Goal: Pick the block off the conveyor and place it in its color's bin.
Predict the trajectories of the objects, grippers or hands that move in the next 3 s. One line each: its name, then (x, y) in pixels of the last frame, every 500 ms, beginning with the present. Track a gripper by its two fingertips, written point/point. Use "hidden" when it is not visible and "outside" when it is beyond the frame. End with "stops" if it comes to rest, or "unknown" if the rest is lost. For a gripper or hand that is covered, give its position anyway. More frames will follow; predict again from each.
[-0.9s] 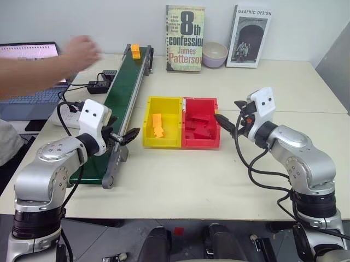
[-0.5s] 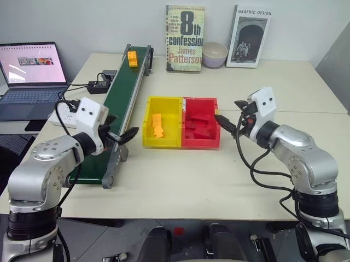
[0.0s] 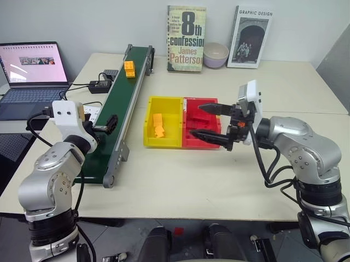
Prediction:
orange-yellow toy block: (130, 69) (124, 81) (118, 95) (111, 110) (102, 123) (102, 98) (143, 110)
left gripper: (115, 115)/(89, 114) (116, 115)/(90, 114) (118, 114)/(93, 113) (121, 114)/(96, 113) (112, 118)/(94, 118) (113, 95)/(98, 92) (158, 114)/(151, 104)
right gripper: (190, 132)/(198, 107) (189, 132)/(198, 107) (191, 130)/(202, 106) (192, 130)/(204, 105) stops

